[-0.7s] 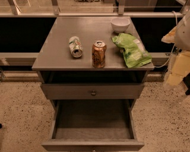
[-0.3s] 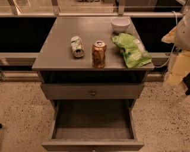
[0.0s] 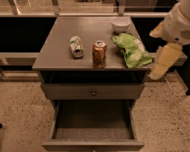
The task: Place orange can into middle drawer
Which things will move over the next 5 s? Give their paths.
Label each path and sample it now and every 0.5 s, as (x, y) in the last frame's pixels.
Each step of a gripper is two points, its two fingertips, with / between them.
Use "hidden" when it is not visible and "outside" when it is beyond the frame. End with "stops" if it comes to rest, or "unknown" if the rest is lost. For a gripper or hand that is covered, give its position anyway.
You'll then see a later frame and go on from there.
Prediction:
orange can: (99, 54) (99, 54) (99, 54) (99, 54) (99, 54) (95, 57) (99, 65) (107, 77) (115, 88) (114, 94) (114, 106)
robot gripper: (152, 77)/(150, 34) (130, 64)/(131, 28) (115, 59)/(117, 28) (104, 59)/(106, 33) (94, 61)/(95, 41) (89, 60)/(89, 45) (93, 67)/(92, 54) (102, 79)/(99, 66) (110, 91)/(106, 77) (110, 97)/(106, 84) (110, 110)/(107, 97)

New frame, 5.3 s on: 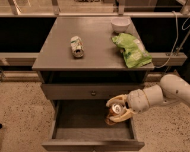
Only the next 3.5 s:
orange can: (114, 114) (113, 117) (111, 121) (108, 125) (105, 123) (101, 123) (100, 122) (100, 122)
robot gripper: (110, 119)/(107, 105) (109, 121)/(107, 108) (108, 125)/(105, 112) (106, 128)/(104, 116) (102, 127)/(101, 115) (97, 125)/(98, 116) (96, 127)/(98, 114) (96, 130)/(99, 111)

